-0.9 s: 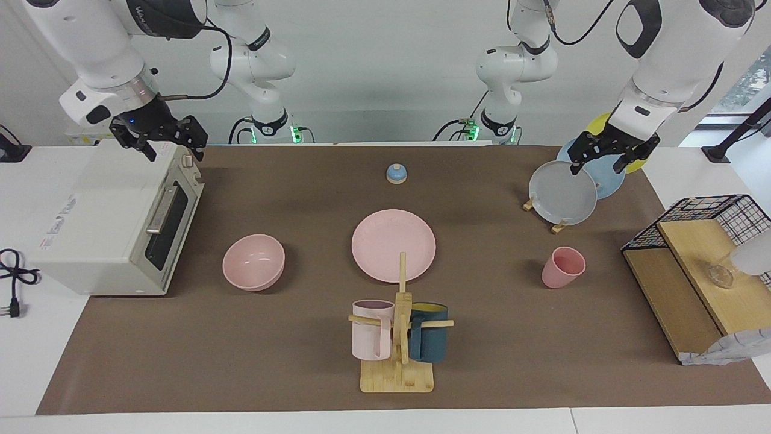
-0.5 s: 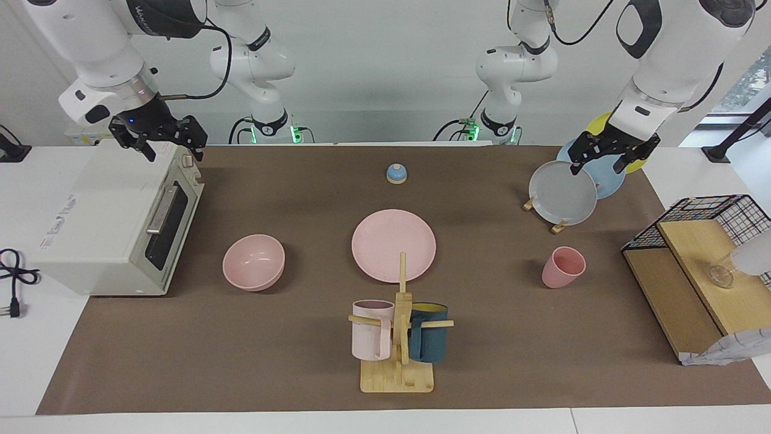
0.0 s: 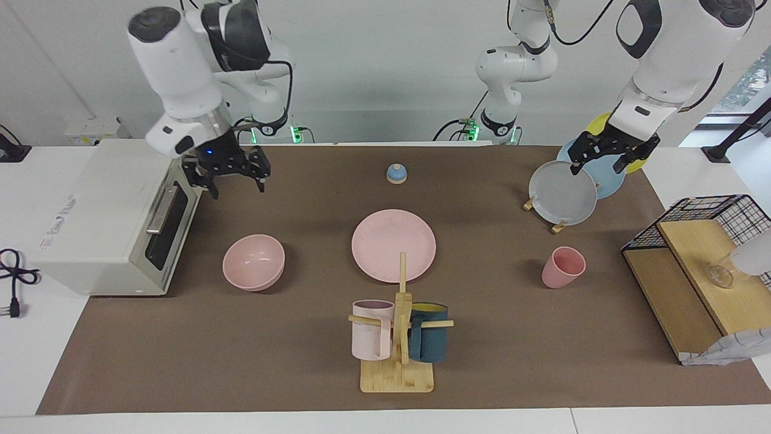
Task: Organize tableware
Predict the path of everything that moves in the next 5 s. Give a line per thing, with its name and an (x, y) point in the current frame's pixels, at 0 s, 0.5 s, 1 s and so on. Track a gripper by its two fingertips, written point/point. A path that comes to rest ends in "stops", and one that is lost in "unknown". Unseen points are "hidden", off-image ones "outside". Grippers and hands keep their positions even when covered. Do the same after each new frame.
pink bowl: (253, 262) (253, 262) (253, 262) (259, 259) (322, 235) (373, 228) (395, 236) stops
pink handleless cup: (563, 266) (563, 266) (563, 266) (563, 266) (563, 266) (563, 266) (564, 266) (574, 260) (574, 232) (462, 206) (401, 219)
robot's left gripper: (575, 171)/(614, 169) (575, 171)/(614, 169) (575, 181)/(614, 179) (543, 251)/(579, 249) (533, 263)/(567, 260) (526, 264)/(557, 261) (545, 264)/(550, 264) (556, 262)/(558, 262) (549, 211)/(551, 210) (418, 193)/(420, 192) (384, 222)/(386, 221)
robot's right gripper: (217, 195)/(259, 189) (264, 249)/(300, 244) (272, 260)/(294, 256) (292, 251)/(293, 251) (368, 230)/(370, 230) (418, 233)/(419, 233) (419, 236)/(421, 236) (396, 233)/(422, 234) (268, 182)/(312, 183) (206, 170)/(249, 173) (182, 180)/(224, 182)

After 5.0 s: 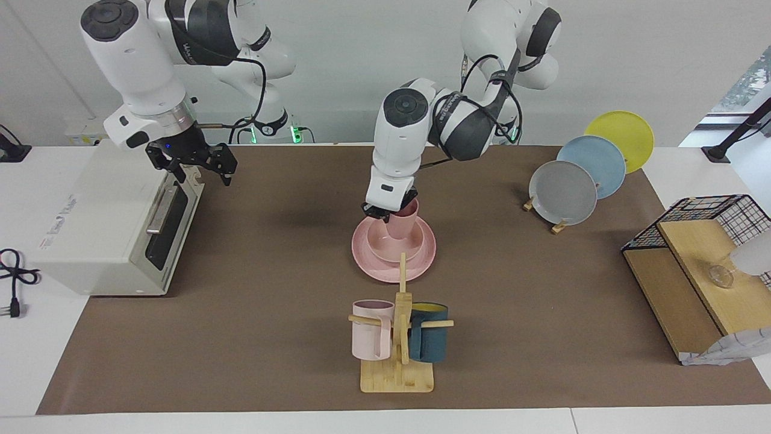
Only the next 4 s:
pink handleless cup: (401, 218) (399, 229) stops
robot's left gripper: (385, 221)/(387, 220) (384, 233)/(386, 232) (383, 238)/(385, 238) (374, 241)/(389, 234) (402, 226)/(433, 212) (535, 181)/(570, 171) (572, 167)/(608, 163) (572, 164)/(609, 160) (574, 155)/(612, 151)
robot's right gripper: (184, 180)/(225, 182) (173, 183)/(216, 183) (169, 183)/(212, 183) (171, 180)/(213, 180) (163, 180)/(205, 180) (160, 179)/(202, 179) (158, 178)/(200, 178) (157, 178)/(200, 178) (151, 170)/(194, 170)

